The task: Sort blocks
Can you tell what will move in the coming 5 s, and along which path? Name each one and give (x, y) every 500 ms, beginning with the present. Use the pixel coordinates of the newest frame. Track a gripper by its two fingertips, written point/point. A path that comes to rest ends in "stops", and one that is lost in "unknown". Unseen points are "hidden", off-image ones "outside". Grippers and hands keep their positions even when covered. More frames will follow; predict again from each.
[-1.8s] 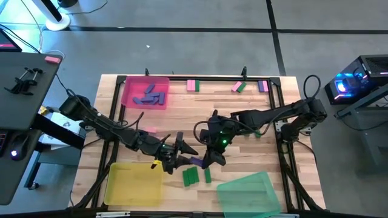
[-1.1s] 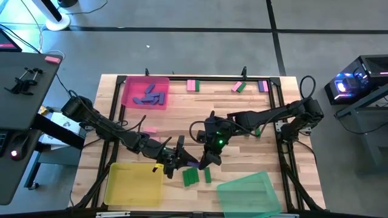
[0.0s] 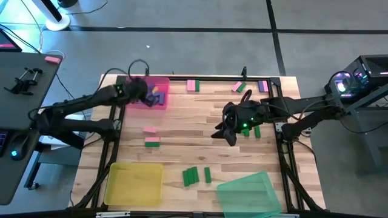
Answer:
green plastic tray: (249, 196) (249, 196) (249, 196) (249, 196) (249, 196) (249, 196) (249, 196) (248, 195) (246, 193) (244, 190) (241, 192)
robot's left gripper: (144, 90)/(145, 90) (145, 88)/(148, 88) (161, 79)/(166, 80) (165, 50)/(167, 52) (185, 45)/(184, 46) (185, 43)/(183, 43) stops
robot's right gripper: (213, 134)/(216, 129) (230, 153)/(232, 146) (228, 137)/(233, 131) (232, 84)/(238, 83) (259, 75)/(265, 77) (259, 87)/(259, 87) (260, 96)/(260, 96) (261, 89)/(261, 89) (263, 90)/(263, 90) (260, 90)/(260, 90) (252, 95)/(252, 95)

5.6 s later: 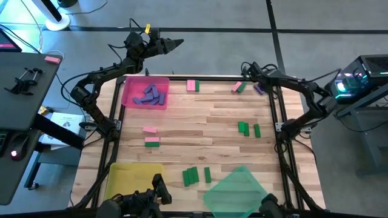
purple block: (259, 89) hidden hidden hidden (254, 93) (255, 94) (247, 101) (238, 115) (235, 120) stops
robot's right gripper: (266, 87)/(266, 87) (263, 90)/(263, 90) (257, 95)/(257, 95) (260, 89)/(260, 89) (258, 91)/(258, 91) (257, 95)/(257, 95) (249, 100)/(249, 100) (240, 119)/(240, 119) (235, 115)/(235, 115) (232, 109)/(232, 109) (233, 120)/(233, 113)

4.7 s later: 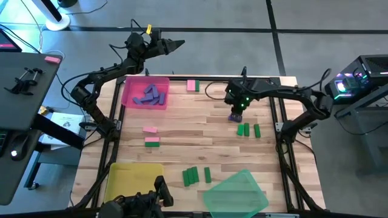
purple block: (235, 118) (234, 119) (234, 119) (229, 107) (224, 95) (219, 86) (217, 99) (189, 102) (191, 118) (193, 126) (192, 127)
robot's left gripper: (185, 42)/(184, 42) (185, 42)/(184, 42) (186, 42)/(184, 42) (173, 49)/(165, 54) (181, 49)/(175, 55) (207, 45)/(208, 53) (199, 89)/(199, 97) (174, 98)/(173, 107) (185, 115)/(181, 123) (195, 126)/(189, 133) (196, 125)/(191, 131)
robot's right gripper: (232, 114)/(233, 112) (233, 121)/(234, 113) (233, 121)/(233, 117) (196, 91)/(196, 91) (198, 92)/(198, 92) (219, 81)/(219, 81) (215, 98)/(215, 98) (186, 100)/(186, 100) (189, 117)/(189, 117) (191, 122)/(191, 122) (191, 125)/(191, 125)

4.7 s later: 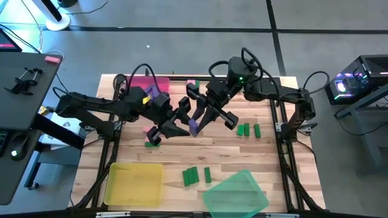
purple block: (193, 127) (191, 128) (189, 127) (187, 125) (181, 122) (168, 79) (157, 90) (158, 89) hidden hidden hidden
green plastic tray: (235, 196) (235, 196) (235, 196) (235, 196) (235, 196) (235, 196) (235, 196) (235, 196) (235, 196) (235, 196) (241, 188)
robot's left gripper: (196, 126)/(190, 133) (191, 131)/(185, 135) (191, 132)/(184, 136) (191, 132)/(188, 135) (185, 127)/(184, 128) (166, 83)/(167, 83) (150, 90)/(151, 90) (155, 91)/(160, 93) (174, 88)/(176, 92) stops
robot's right gripper: (191, 125)/(191, 125) (190, 123)/(190, 123) (187, 122)/(187, 121) (187, 120)/(187, 120) (189, 96)/(188, 95) (221, 100)/(217, 96) (224, 125)/(223, 120) (232, 138)/(231, 133) (249, 183)/(249, 183) (246, 174)/(246, 174) (256, 163)/(256, 163)

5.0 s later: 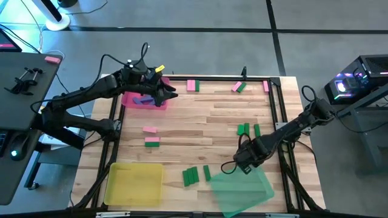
green block: (257, 131) (257, 131) (257, 131) (257, 131) (257, 131) (257, 131) (247, 127) (234, 122) (228, 166) hidden hidden
robot's left gripper: (176, 90)/(178, 95) (175, 90)/(177, 95) (176, 90)/(177, 95) (173, 87)/(174, 93) (171, 92)/(172, 97) (178, 72)/(181, 77) (188, 80)/(190, 84) (169, 77)/(169, 84) (166, 80)/(166, 87) (169, 79)/(169, 85) (169, 86)/(167, 92)
robot's right gripper: (256, 163)/(256, 163) (262, 166)/(262, 166) (266, 175)/(266, 175) (239, 150)/(239, 150) (248, 130)/(249, 129) (256, 132)/(263, 130) (258, 133)/(261, 133) (242, 122)/(243, 122) (233, 170)/(233, 170) (241, 190)/(243, 190) (245, 199)/(251, 192)

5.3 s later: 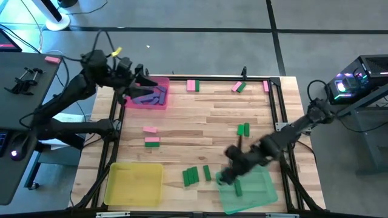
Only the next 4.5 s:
robot's left gripper: (158, 85)/(154, 91) (152, 88)/(149, 96) (152, 90)/(149, 98) (152, 90)/(149, 98) (152, 90)/(149, 98) (152, 91)/(149, 98) (152, 91)/(149, 98) (152, 91)/(149, 98) (155, 88)/(152, 95) (162, 87)/(159, 93)
robot's right gripper: (223, 179)/(229, 174) (204, 167)/(211, 164) (204, 171)/(211, 168) (207, 170)/(212, 168) (203, 161)/(207, 159) (201, 156)/(207, 154) (201, 168)/(209, 166) (203, 167)/(205, 167) (210, 155)/(210, 155) (250, 200)/(250, 200)

